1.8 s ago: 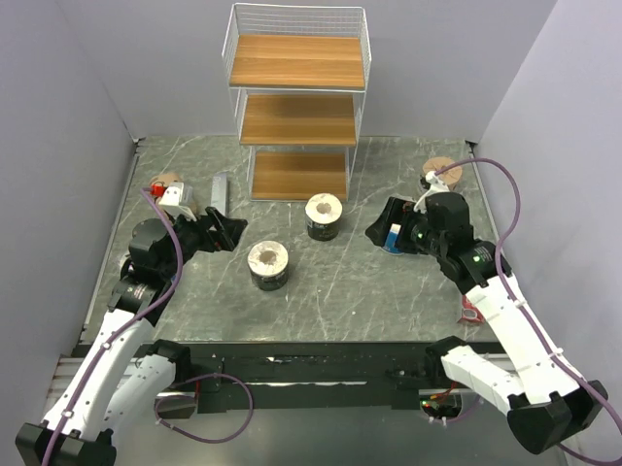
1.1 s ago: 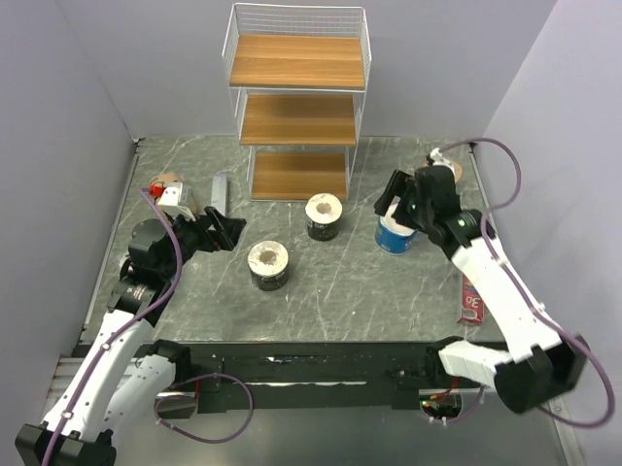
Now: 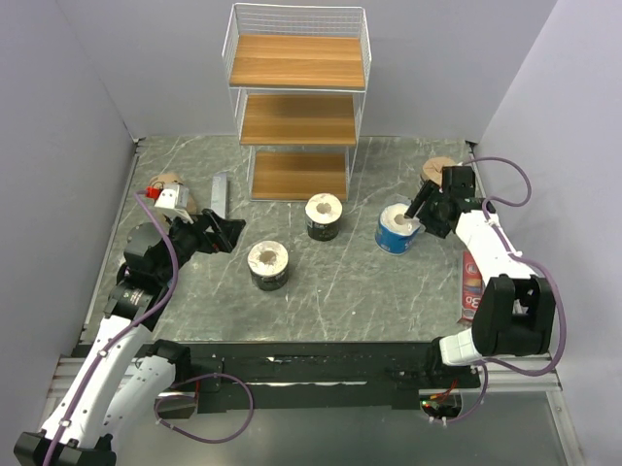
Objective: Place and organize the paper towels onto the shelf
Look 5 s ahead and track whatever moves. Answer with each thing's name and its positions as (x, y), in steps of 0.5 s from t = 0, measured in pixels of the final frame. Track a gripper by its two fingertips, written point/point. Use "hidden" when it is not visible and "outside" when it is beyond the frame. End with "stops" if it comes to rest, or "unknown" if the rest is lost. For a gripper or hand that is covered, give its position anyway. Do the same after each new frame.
blue-wrapped paper roll: (398, 229) (398, 229) (396, 226) (387, 202) (370, 146) (348, 67) (342, 39) (338, 31) (328, 38) (318, 45) (309, 49)
robot's left gripper: (215, 217)/(244, 221) (215, 217)/(244, 221) (216, 217)/(244, 221) (216, 217)/(245, 222) (217, 217)/(245, 222) (217, 217)/(245, 222) (217, 216)/(245, 222) (216, 216)/(244, 222) (216, 216)/(244, 222) (216, 216)/(244, 222) (220, 151)/(248, 151)
robot's right gripper: (407, 216)/(427, 229) (402, 221)/(419, 232) (403, 221)/(415, 230) (397, 213)/(411, 220) (389, 156)/(404, 160) (366, 63)/(381, 69) (356, 39)/(370, 48) (353, 31)/(367, 40) (342, 31)/(362, 42) (343, 17)/(362, 28) (320, 26)/(341, 34)

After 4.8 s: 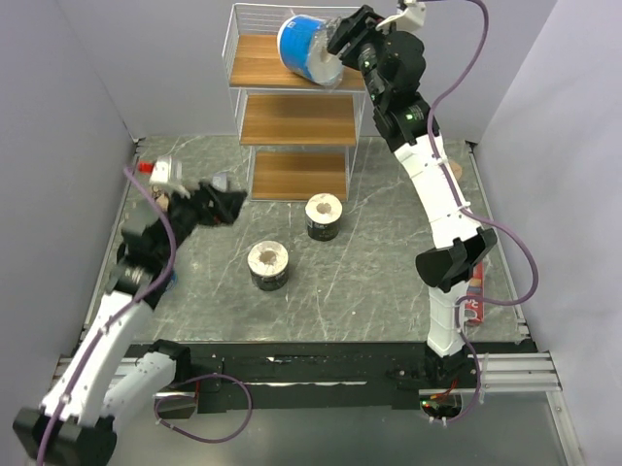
blue-wrapped paper roll: (311, 49) (304, 48) (298, 46) (299, 43) (305, 40) (309, 43) (300, 42) (291, 42) (289, 38) (286, 34) (283, 32)
robot's left gripper: (217, 189)/(245, 191) (229, 95)/(260, 97) (265, 66)/(299, 77) (287, 64)/(309, 72) (295, 49)/(297, 49) (296, 15)/(302, 17) (259, 17)/(290, 19) (245, 29)/(282, 34) (292, 47)/(321, 53) (285, 42)/(316, 43) (254, 51)/(289, 48)
robot's right gripper: (327, 22)/(348, 31) (316, 27)/(338, 34) (312, 29)/(333, 34) (310, 31)/(332, 37) (312, 34)/(339, 39) (316, 19)/(348, 23) (320, 25)/(353, 26) (327, 72)/(359, 68) (342, 101)/(371, 96) (340, 101)/(367, 95) (346, 111)/(374, 105)

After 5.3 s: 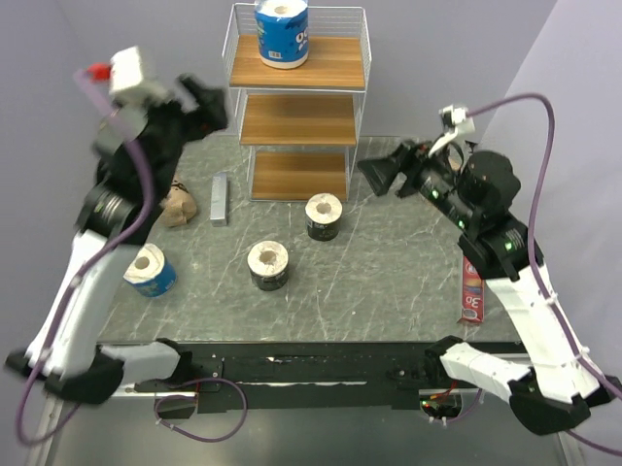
blue-wrapped paper roll: (149, 271) (149, 271) (149, 271) (149, 271) (149, 271) (149, 271) (156, 270) (184, 241) (250, 233) (336, 257) (335, 258)
robot's left gripper: (183, 100)/(224, 89) (126, 229)/(154, 203) (117, 289)/(135, 257) (127, 302)/(143, 269) (128, 297)/(142, 263) (132, 297)/(144, 265) (139, 285)/(144, 270) (154, 261)/(163, 250) (240, 212)/(253, 208) (315, 248)/(328, 248) (312, 238)/(343, 236)
robot's right gripper: (360, 161)/(388, 155) (368, 199)/(395, 192) (366, 204)/(392, 196) (366, 207)/(391, 199) (365, 206)/(391, 199) (366, 206)/(392, 198) (368, 207)/(393, 200) (369, 209)/(395, 202) (390, 217)/(418, 216) (399, 228)/(428, 229) (384, 239)/(411, 242)

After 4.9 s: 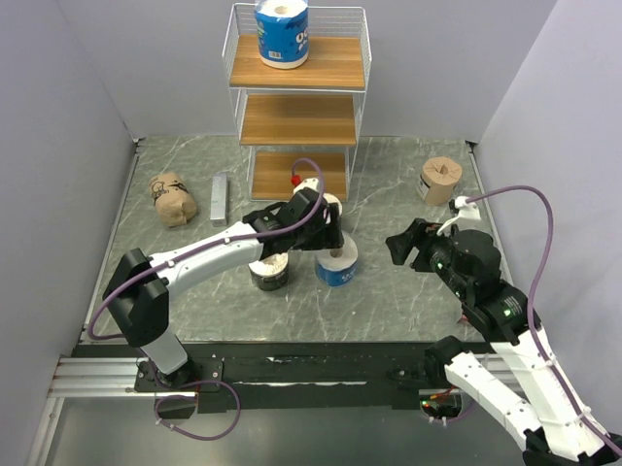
blue-wrapped paper roll: (335, 258) (335, 258) (335, 258) (334, 257) (333, 247) (335, 138) (330, 53) (334, 239) (306, 361) (303, 372) (303, 372)
robot's left gripper: (313, 242)/(342, 241) (241, 208)/(276, 204) (207, 229)/(244, 230) (204, 228)/(241, 229) (201, 228)/(238, 228) (194, 227)/(232, 225) (195, 227)/(233, 226) (198, 228)/(235, 226) (229, 242)/(263, 245) (234, 261)/(267, 262) (206, 249)/(243, 250)
robot's right gripper: (387, 238)/(414, 241) (356, 244)/(383, 248) (341, 250)/(366, 254) (339, 251)/(357, 255) (341, 245)/(355, 249) (339, 166)/(354, 172) (349, 42)/(368, 44) (341, 1)/outside (350, 132)/(372, 126) (337, 276)/(358, 264) (314, 340)/(336, 325)

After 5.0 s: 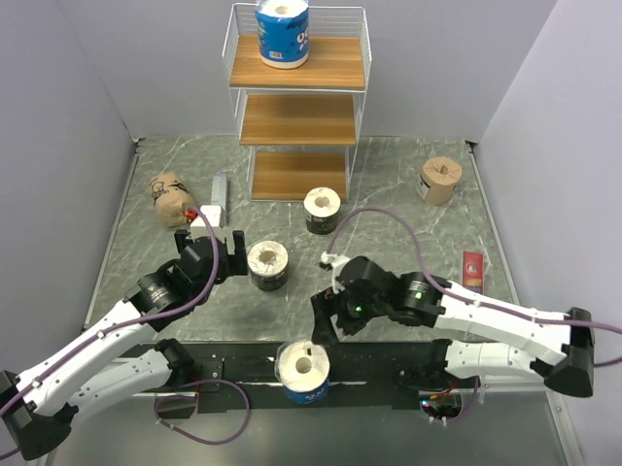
blue-wrapped paper roll: (283, 32) (283, 32) (283, 32) (283, 32) (283, 32) (283, 32) (283, 32) (283, 32) (277, 32) (259, 33) (259, 33)
blue-wrapped paper roll: (303, 372) (303, 372) (303, 372) (309, 364) (306, 270) (325, 107) (339, 23) (336, 27) (329, 33) (313, 41) (330, 53)
robot's left gripper: (206, 249)/(243, 250) (192, 246)/(229, 243) (189, 245)/(226, 241) (188, 245)/(225, 240) (184, 244)/(221, 239) stops
robot's right gripper: (313, 340)/(336, 325) (309, 350)/(334, 333) (307, 362)/(332, 344) (311, 360)/(324, 351) (310, 270)/(327, 264) (353, 50)/(378, 43) (348, 17)/(369, 8) (348, 19)/(369, 10) (335, 31)/(354, 22) (321, 40)/(339, 31) (338, 54)/(358, 52)

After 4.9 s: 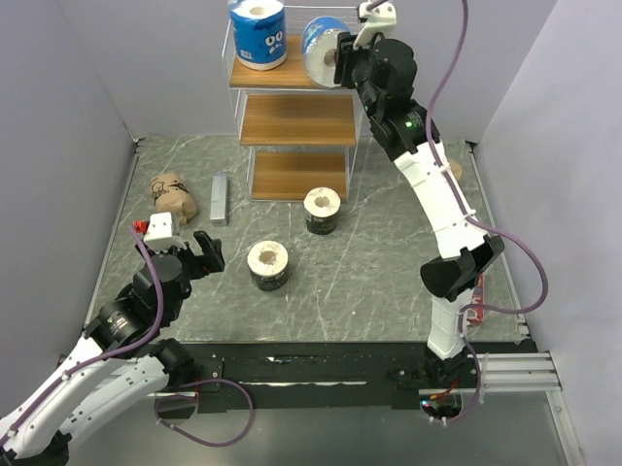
blue-wrapped paper roll: (328, 52) (337, 60) (332, 59) (328, 52) (323, 45) (321, 38) stops
robot's left gripper: (182, 245)/(218, 240) (182, 245)/(218, 240) (182, 245)/(218, 240) (182, 245)/(219, 240) (182, 245)/(219, 240) (183, 245)/(219, 240) (183, 245)/(219, 240) (193, 247)/(228, 242) (226, 270)/(257, 261) (235, 272)/(265, 261) (240, 266)/(267, 257)
robot's right gripper: (337, 53)/(357, 50) (349, 63)/(368, 67) (343, 61)/(360, 69) (338, 55)/(355, 63) (333, 42)/(352, 53) (333, 27)/(354, 39) (332, 23)/(354, 34) (365, 108)/(393, 112) (368, 226)/(400, 225) (365, 244)/(395, 242) (362, 246)/(391, 244)

